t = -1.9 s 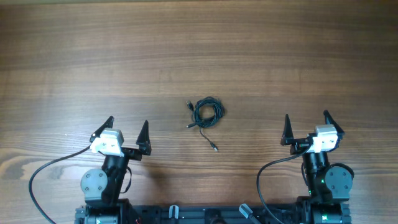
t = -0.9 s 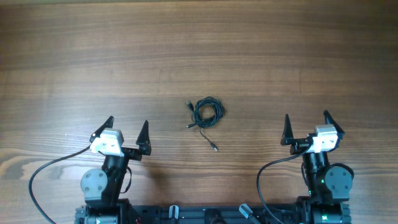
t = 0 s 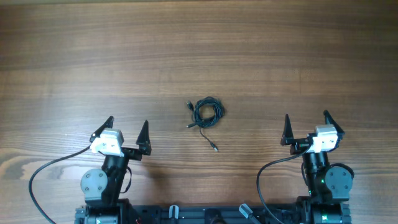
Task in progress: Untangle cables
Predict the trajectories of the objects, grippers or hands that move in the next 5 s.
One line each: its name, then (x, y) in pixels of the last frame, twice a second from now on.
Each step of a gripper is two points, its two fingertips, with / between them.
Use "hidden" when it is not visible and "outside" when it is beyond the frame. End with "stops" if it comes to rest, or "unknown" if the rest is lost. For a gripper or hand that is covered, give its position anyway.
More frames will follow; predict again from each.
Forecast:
tangled black cable bundle: (207, 114) (207, 114) (207, 114) (207, 114) (207, 114) (207, 114) (207, 114) (207, 114) (207, 114) (209, 113) (209, 104)
robot's left gripper: (113, 117)/(145, 121) (113, 116)/(145, 121) (108, 113)/(142, 118) (101, 110)/(138, 116) (110, 82)/(145, 92) (165, 65)/(192, 81) (204, 68)/(221, 94) (206, 80)/(217, 99) (204, 91)/(210, 105) (205, 99)/(208, 105) (203, 93)/(203, 93)

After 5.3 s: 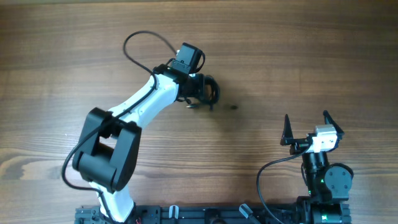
tangled black cable bundle: (208, 92) (212, 93) (212, 93) (211, 93) (201, 100) (197, 108) (206, 108) (215, 108) (224, 108) (227, 102) (229, 96)
robot's left gripper: (196, 88)/(197, 88) (195, 93)/(208, 89) (199, 93)/(204, 92) (199, 93)/(199, 93) (189, 94)/(189, 94) (188, 100)/(188, 100) (195, 101)/(195, 102) (213, 110)/(213, 110) (213, 103)/(213, 103) (212, 91)/(212, 92) (219, 94)/(219, 94)
robot's right gripper: (287, 115)/(323, 111) (287, 115)/(323, 111) (287, 115)/(323, 111) (287, 115)/(323, 111) (287, 115)/(323, 111) (287, 115)/(323, 111) (281, 117)/(317, 110) (274, 119)/(287, 118) (270, 122)/(289, 123) (259, 102)/(274, 98) (228, 106)/(241, 99)

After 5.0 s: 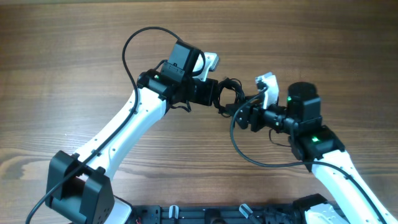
tangled black cable bundle: (229, 96) (231, 97) (234, 97) (239, 98) (230, 100) (220, 94) (222, 99) (230, 107) (236, 109) (238, 106) (238, 106)
robot's left gripper: (219, 94)/(219, 94) (215, 95)/(215, 95) (225, 89)/(225, 89) (232, 109)/(232, 110) (222, 101)/(222, 101) (210, 96)/(210, 96) (213, 100)/(213, 100) (219, 108)/(219, 108) (227, 115)/(227, 115) (224, 98)/(234, 113) (228, 102)/(232, 105)
robot's right gripper: (228, 106)/(241, 99) (235, 100)/(235, 100) (242, 95)/(242, 95) (245, 84)/(245, 84) (234, 88)/(247, 95) (257, 80)/(275, 85) (265, 98)/(278, 97) (249, 105)/(254, 98) (246, 107)/(245, 106) (246, 101)/(246, 101) (246, 101)/(246, 101)

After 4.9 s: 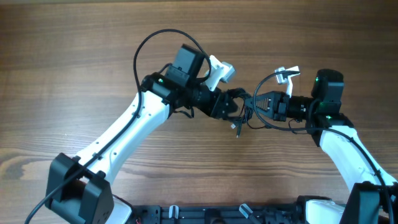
tangled black cable bundle: (239, 108) (232, 101) (224, 88) (221, 87) (219, 84) (222, 82) (228, 88) (233, 93) (226, 84) (236, 88) (227, 86)
robot's left gripper: (227, 102)/(236, 108) (225, 100)/(225, 100) (213, 88)/(213, 88) (212, 87)/(212, 87) (207, 84)/(207, 84) (214, 83)/(214, 83) (227, 92)/(228, 92) (225, 93)/(226, 93) (217, 85)/(217, 85) (230, 90)/(230, 90) (213, 82)/(213, 82)
robot's right gripper: (246, 101)/(246, 101) (245, 101)/(246, 99) (229, 102)/(237, 99) (225, 100)/(228, 100) (240, 93)/(244, 95) (231, 94)/(232, 95) (234, 91)/(234, 91) (235, 85)/(238, 87) (235, 89)/(236, 90) (233, 90)/(233, 90) (235, 87)/(244, 90)

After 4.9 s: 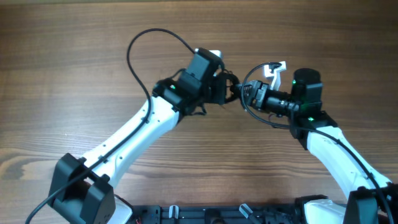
tangled black cable bundle: (228, 87) (225, 84) (221, 82) (223, 84) (227, 90) (232, 95) (232, 95) (226, 87) (217, 84) (213, 85) (220, 88)
robot's left gripper: (219, 86)/(220, 86) (218, 83)/(218, 83) (214, 81)/(214, 81) (215, 82)/(215, 82) (225, 91)/(226, 91) (237, 101)/(237, 102) (238, 104)/(238, 104) (219, 91)/(219, 91) (215, 89)/(215, 89) (214, 87)/(214, 88) (225, 90)/(225, 90)
robot's right gripper: (233, 88)/(240, 92) (229, 96)/(241, 92) (231, 103)/(235, 103) (228, 97)/(228, 97) (230, 92)/(230, 92) (232, 92)/(233, 92) (231, 90)/(234, 92) (234, 85)/(241, 91) (229, 93)/(229, 93) (222, 98)/(222, 97) (226, 99)/(226, 99)

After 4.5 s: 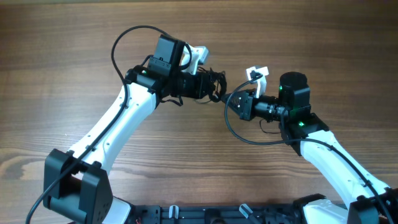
tangled black cable bundle: (213, 85) (220, 88) (228, 90) (215, 83) (235, 91) (217, 83) (198, 76) (197, 75) (196, 75) (195, 75) (208, 81)
robot's left gripper: (214, 87)/(214, 88) (225, 90)/(225, 90) (236, 98)/(236, 98) (218, 87)/(218, 87) (239, 96)/(239, 96) (242, 100)/(242, 100) (202, 70)/(202, 70) (194, 72)/(194, 72) (194, 74)/(194, 73) (204, 68)/(204, 68) (218, 76)/(218, 76)
robot's right gripper: (222, 98)/(222, 97) (226, 99)/(226, 99) (236, 91)/(236, 91) (239, 93)/(240, 93) (234, 94)/(234, 94) (235, 91)/(235, 91) (243, 90)/(247, 91) (215, 105)/(225, 105) (207, 100)/(226, 104) (219, 82)/(229, 93) (218, 82)/(224, 92)

